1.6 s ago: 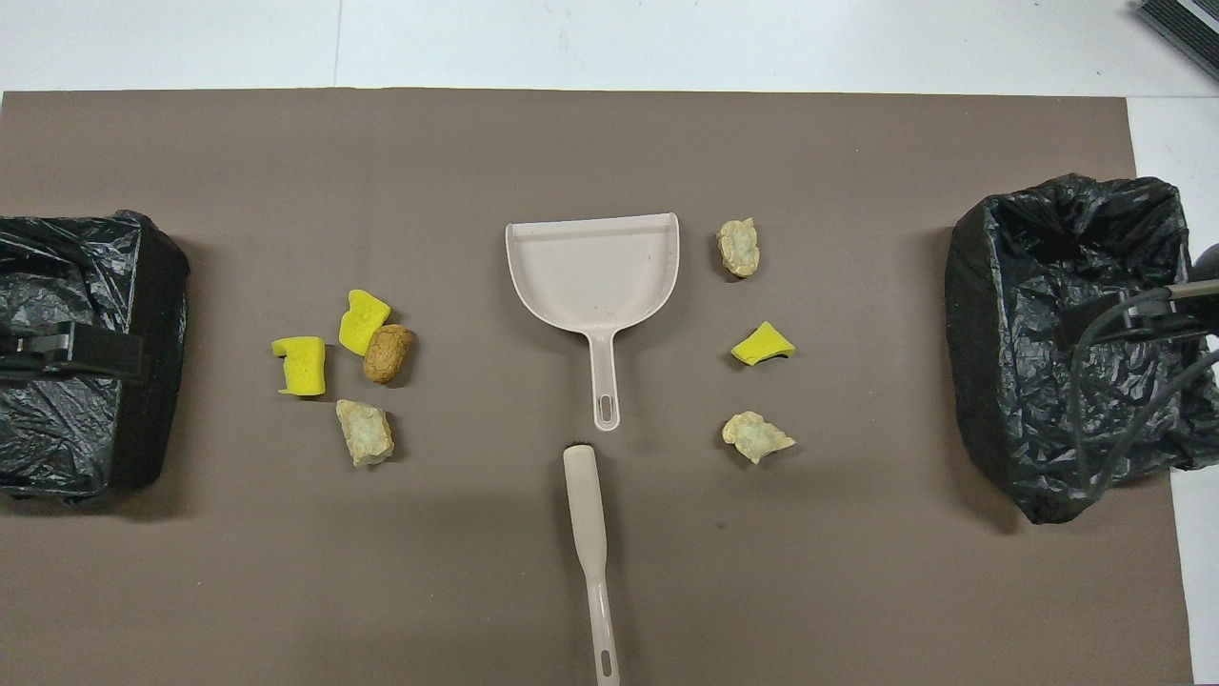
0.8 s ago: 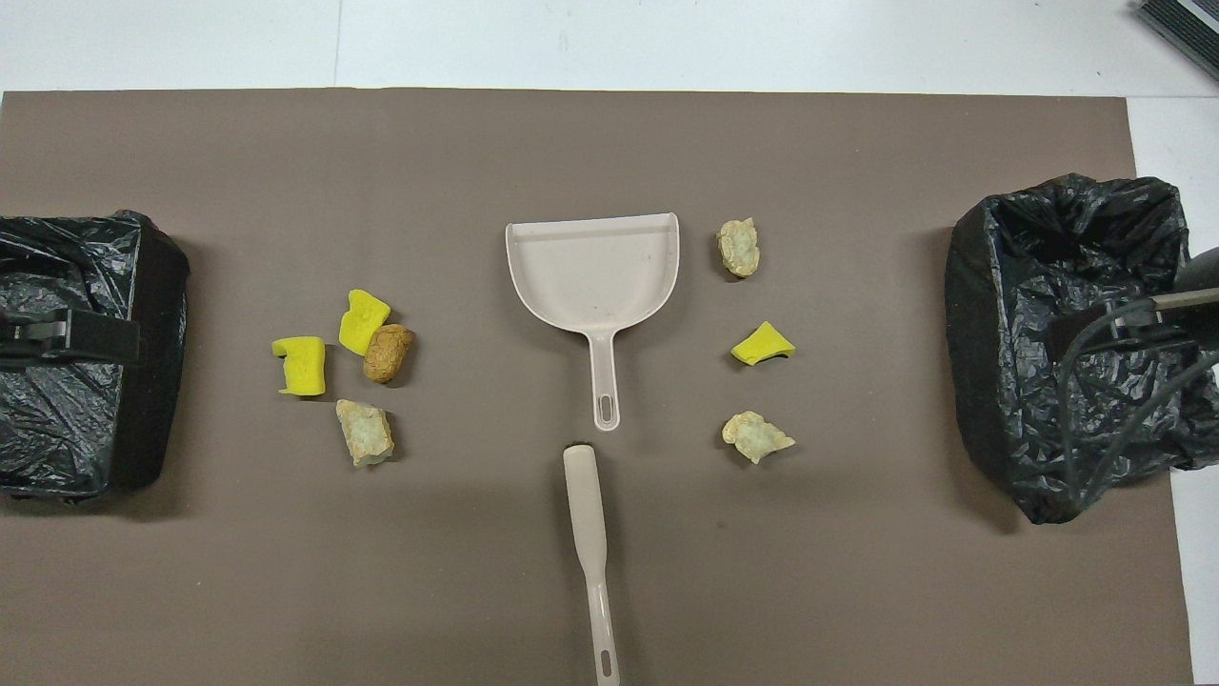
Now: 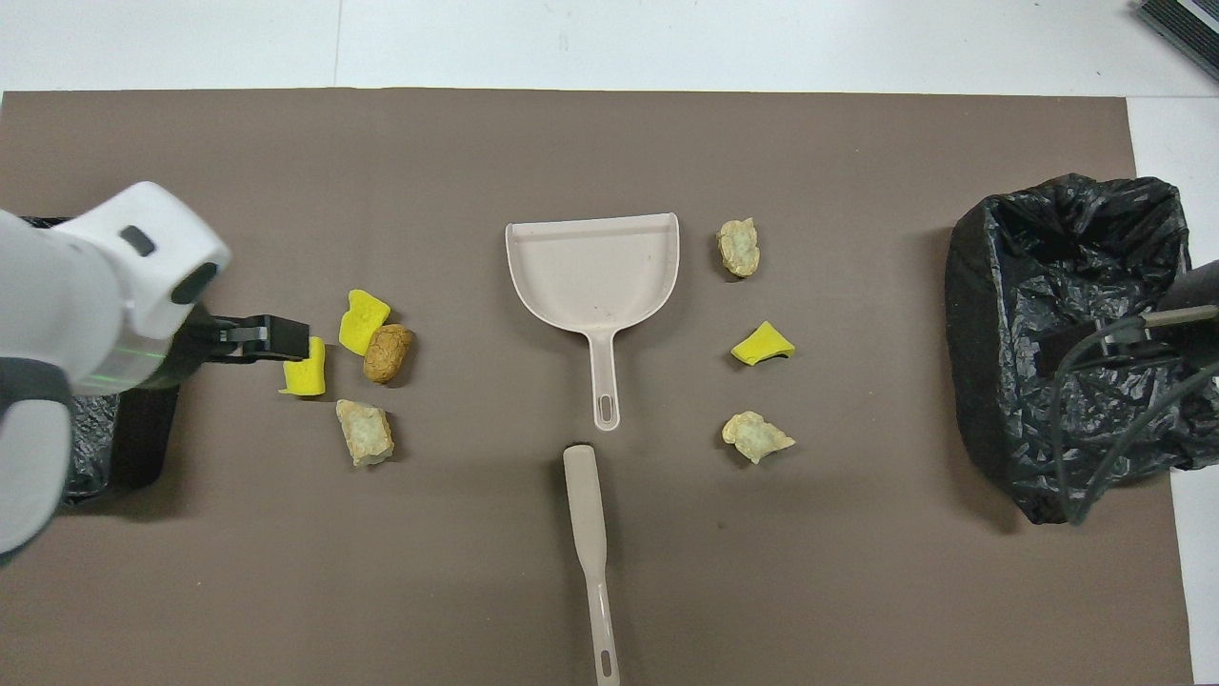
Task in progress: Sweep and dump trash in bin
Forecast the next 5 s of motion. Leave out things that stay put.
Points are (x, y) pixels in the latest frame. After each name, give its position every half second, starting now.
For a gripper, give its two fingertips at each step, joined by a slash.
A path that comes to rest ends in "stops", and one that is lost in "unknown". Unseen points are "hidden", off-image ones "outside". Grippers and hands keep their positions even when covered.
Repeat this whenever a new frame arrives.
beige dustpan: (594, 292) (594, 292) (594, 292) (594, 292) (594, 292) (594, 292) (594, 292) (593, 285) (593, 262) (603, 260) (613, 316)
beige hand brush: (592, 558) (592, 558) (592, 558) (592, 558) (592, 558) (592, 558) (592, 558) (570, 552) (500, 531) (450, 499) (354, 417)
robot's left gripper: (292, 348)/(190, 353) (465, 406)/(377, 416) (579, 530)/(500, 540) (613, 565)/(537, 576) (632, 607)/(559, 614) (640, 605)/(568, 611) (611, 592)/(583, 594) (580, 578)/(560, 580) (501, 556)/(480, 557) (431, 505)/(409, 507) (362, 435)/(340, 439)
robot's right gripper: (1147, 355)/(1044, 364) (1081, 345)/(985, 360) (906, 320)/(821, 338) (783, 317)/(706, 338) (688, 328)/(616, 345) (635, 347)/(568, 360) (635, 360)/(583, 369) (610, 375)/(586, 380) (642, 345)/(617, 353) (710, 326)/(693, 346) (716, 338)/(709, 362)

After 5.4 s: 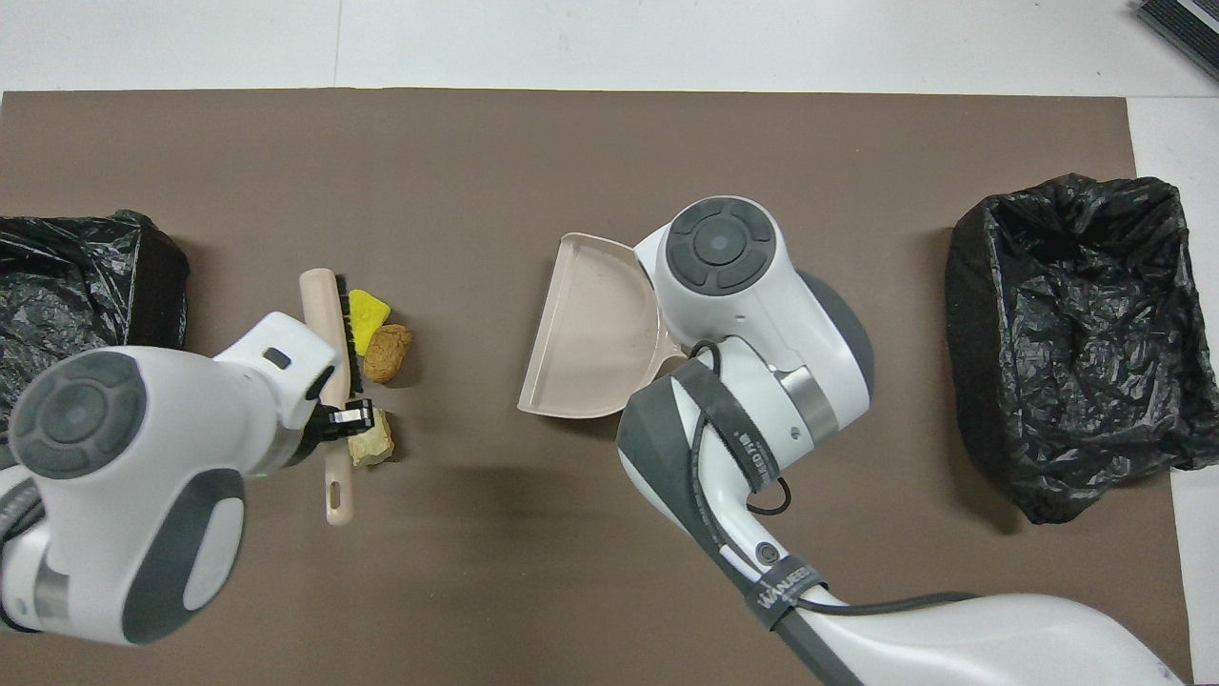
beige dustpan: (608, 332) (589, 371) (577, 383) (571, 385) (571, 385) (569, 383) (567, 381) (565, 383) (564, 383) (580, 367) (593, 357)
beige hand brush: (329, 389) (260, 360) (341, 387) (435, 410) (455, 415) (409, 421) (355, 487) (446, 460) (483, 449) (456, 420) (434, 411)
notched yellow sponge piece: hidden (306, 364) (362, 370) (460, 396) (486, 404) (470, 398) (479, 396) (526, 385) (548, 381) (567, 362) (578, 351)
curved yellow sponge piece: (362, 320) (363, 320) (377, 321) (474, 339) (511, 345) (521, 343) (522, 340) (535, 334) (542, 332) (559, 313) (569, 301)
brown nugget: (387, 353) (388, 353) (404, 355) (502, 374) (546, 392) (558, 412) (558, 413) (565, 419) (572, 420) (596, 398) (611, 385)
large beige chunk: (364, 433) (364, 433) (368, 435) (392, 454) hidden (388, 446) (404, 443) (484, 427) (519, 418) (539, 404) (550, 395)
robot's left gripper: (271, 386)/(251, 391) (285, 407)/(266, 412) (360, 416)/(342, 419) (473, 448)/(455, 449) (465, 431)/(446, 434) (365, 478)/(345, 487) (369, 509)/(352, 520) (471, 487)/(454, 493) (514, 467)/(496, 470) (488, 447)/(469, 450) (468, 479)/(447, 484)
robot's right gripper: (686, 355)/(684, 379) (672, 357)/(673, 381) (668, 358)/(669, 381) (661, 360)/(663, 383) (661, 360)/(663, 383) (657, 358)/(659, 381) (658, 360)/(660, 383) (657, 361)/(659, 384) (656, 362)/(658, 386) (677, 345)/(678, 369) (744, 318)/(746, 343)

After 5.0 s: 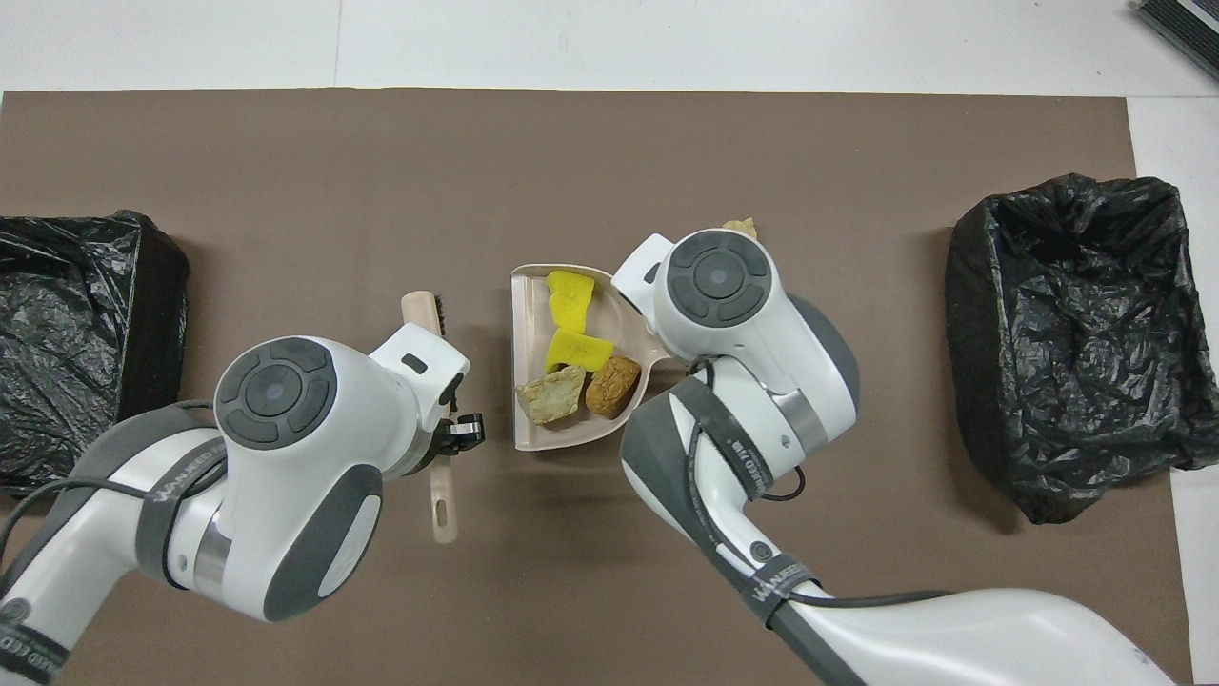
beige dustpan: (594, 356) (771, 315) (924, 299) (1073, 313) (1164, 325) (1191, 331) (1210, 324) (1185, 337) (1081, 327) (932, 303) (847, 287)
beige hand brush: (432, 412) (554, 506) (549, 513) stops
notched yellow sponge piece: (579, 351) (761, 313) (915, 299) (1075, 312) (1175, 323) (1189, 333) (1143, 345) (1143, 345) hidden hidden hidden
curved yellow sponge piece: (570, 301) (744, 258) (897, 242) (1055, 253) (1156, 264) (1187, 281) (1189, 311) hidden hidden hidden hidden
brown nugget: (611, 385) (801, 350) (955, 337) (1117, 350) (1200, 356) hidden (1162, 400) hidden (1164, 404) hidden hidden
large beige chunk: (551, 394) (734, 361) (886, 347) (1046, 362) (1148, 375) (1154, 385) (1063, 391) (1063, 391) hidden hidden hidden
robot's left gripper: (477, 485)/(455, 490) (572, 541)/(552, 545) (572, 540)/(553, 545) (570, 544)/(551, 548) (589, 529)/(528, 540) (507, 423)/(435, 444) (389, 398)/(309, 413) (260, 367)/(169, 380) (155, 363)/(44, 373) (138, 349)/(23, 359) (138, 357)/(23, 367)
robot's right gripper: (752, 316)/(754, 341) (893, 288)/(897, 314) (1046, 282)/(1050, 308) outside outside outside outside outside outside (1065, 345)/(1052, 372) (899, 349)/(878, 366)

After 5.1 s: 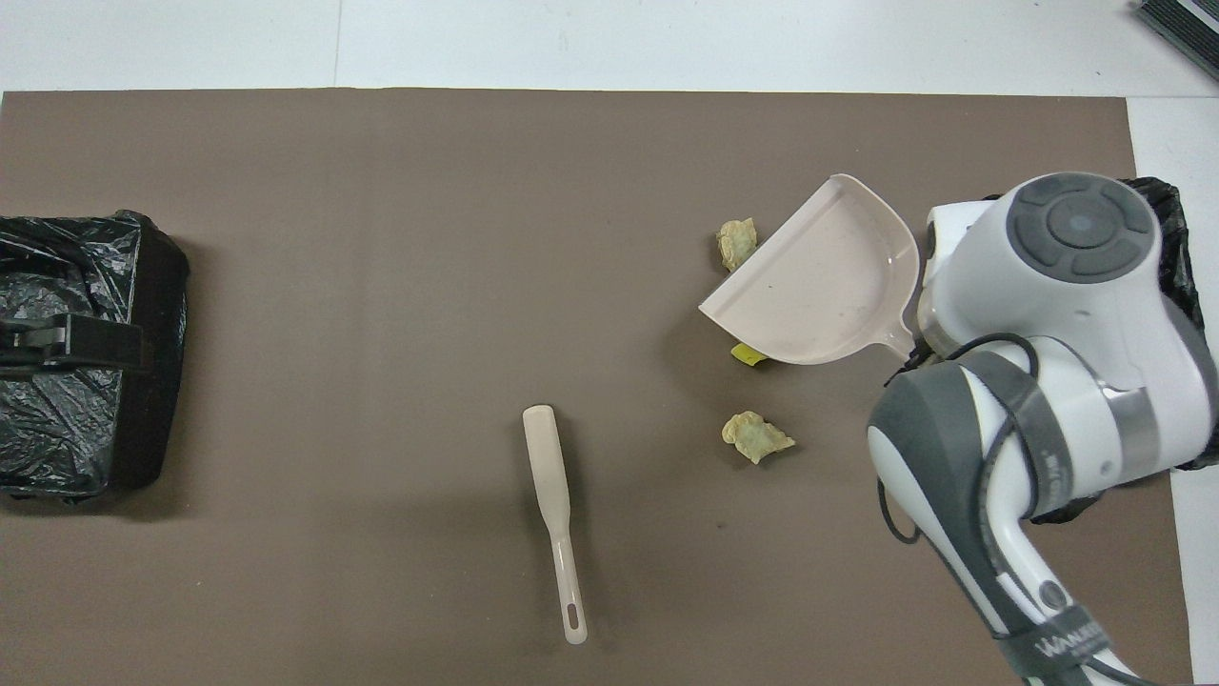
beige dustpan: (831, 284) (717, 279) (614, 276) (597, 277) stops
beige hand brush: (554, 518) (554, 518) (554, 518) (554, 518) (554, 518) (554, 518) (554, 518) (554, 518) (558, 519) (626, 528) (734, 494)
robot's right gripper: (870, 348)/(848, 364) (749, 361)/(725, 368) (633, 352)/(609, 353) (634, 334)/(581, 336) (639, 349)/(566, 355) (629, 458)/(552, 470) (609, 558)/(543, 572) (593, 581)/(546, 590) (579, 580)/(560, 584) (643, 599)/(622, 602) (747, 568)/(724, 566)

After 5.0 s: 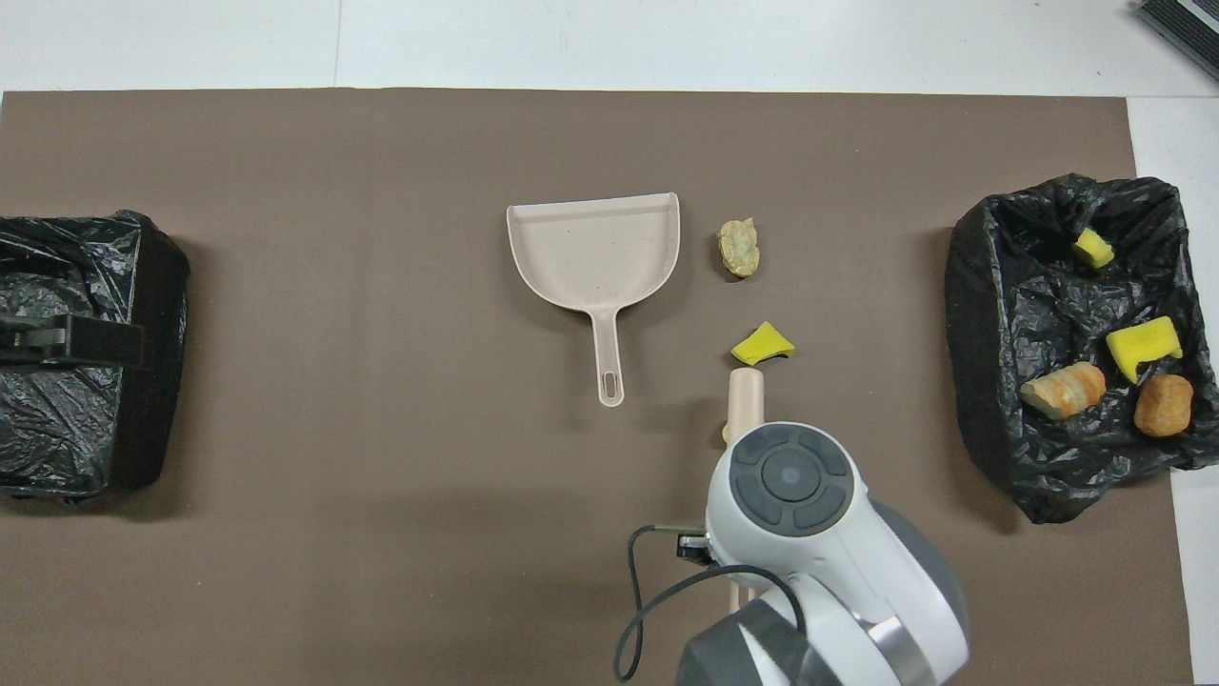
beige dustpan: (596, 272) (596, 272) (596, 272) (596, 272) (596, 272) (587, 243) (565, 297) (559, 352) (566, 371) (570, 378) (571, 381)
beige hand brush: (743, 492) (823, 411) (851, 335) (839, 279) (830, 263) (818, 269) (756, 305) (712, 340) (782, 347) (848, 383) (832, 455)
oval beige lump: (739, 246) (739, 246) (739, 246) (739, 246) (739, 246) (739, 246) (685, 286) (646, 335) (643, 347) stops
robot's left gripper: (144, 354)/(31, 359) (452, 330)/(362, 343) (620, 357)/(546, 370) (641, 347)/(570, 351) (634, 345)/(575, 347) (588, 326)/(564, 322) (489, 329)/(472, 310) (466, 393)/(459, 370) (473, 404)/(467, 381) (476, 414)/(470, 391) (477, 416)/(471, 393)
robot's right gripper: (754, 562)/(732, 560) (827, 473)/(805, 469) (867, 390)/(847, 391) (861, 334)/(841, 337) (859, 313)/(840, 319) (850, 318)/(832, 325) (812, 336)/(797, 347) (750, 377)/(740, 393) (844, 364)/(830, 379) (902, 426)/(883, 435) (859, 533)/(839, 533)

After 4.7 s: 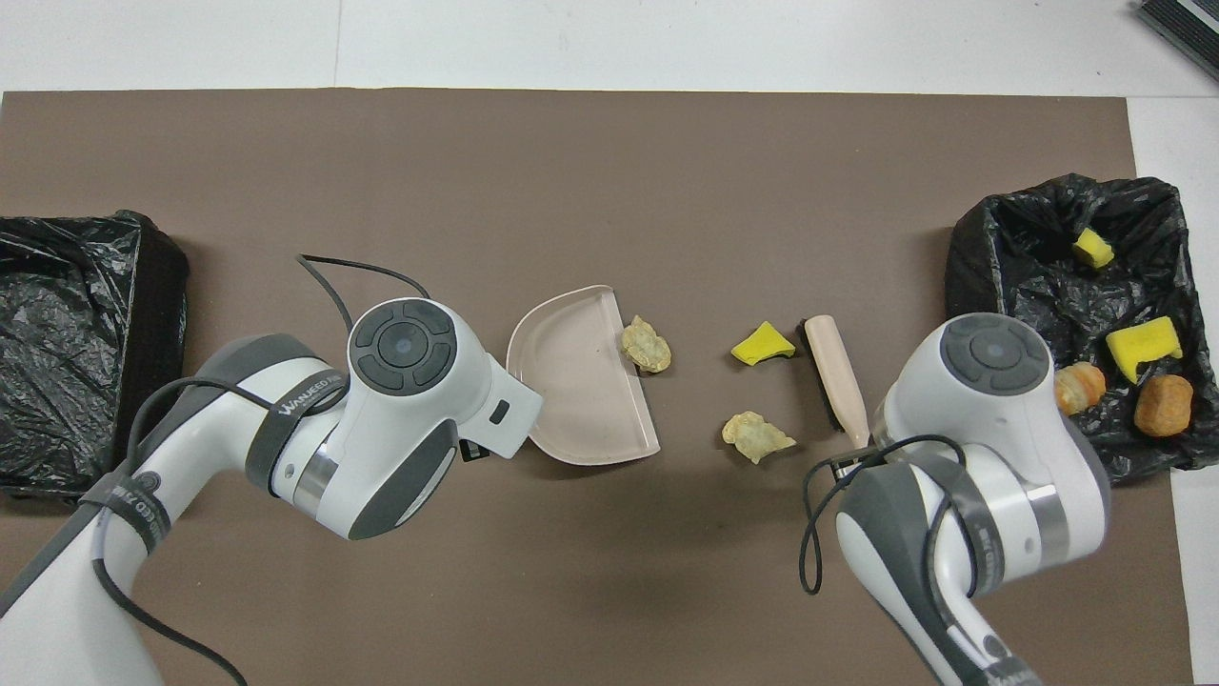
beige dustpan: (571, 381) (571, 381) (571, 381) (570, 381) (569, 377) (566, 366) (566, 366) (558, 375) (555, 378) (535, 364) (438, 291)
beige hand brush: (851, 423) (816, 484) (758, 446) (666, 416) (645, 408) (727, 379) (711, 389) (629, 396) (684, 394) (725, 381) (697, 384)
oval beige lump: (646, 345) (646, 345) (646, 345) (623, 345) (567, 343) (560, 330) (561, 331) (560, 348) (586, 348) (547, 328) (440, 248)
small yellow sponge wedge: (762, 345) (762, 345) (734, 329) (648, 300) (588, 299) (569, 286) (569, 287) (562, 301) (594, 304) (562, 286) (444, 201)
crumpled beige scrap: (756, 436) (756, 436) (717, 429) (644, 423) (618, 427) (662, 392) (670, 392) (608, 435) (606, 437) (587, 410) (509, 318)
robot's left gripper: (477, 416)/(471, 392) (477, 416)/(471, 393) (477, 416)/(471, 393) (476, 416)/(470, 393) (477, 417)/(470, 394) (485, 419)/(473, 399) (484, 418)/(472, 397) (475, 425)/(467, 403) (473, 427)/(465, 404) (450, 418)/(437, 399) (379, 378)/(361, 363)
robot's right gripper: (885, 480)/(865, 485) (829, 555)/(809, 552) (770, 516)/(750, 512) (671, 477)/(652, 477) (663, 485)/(643, 489) (765, 433)/(746, 439) (753, 439)/(735, 446) (657, 463)/(639, 469) (719, 455)/(699, 460) (757, 439)/(737, 444) (727, 430)/(708, 436)

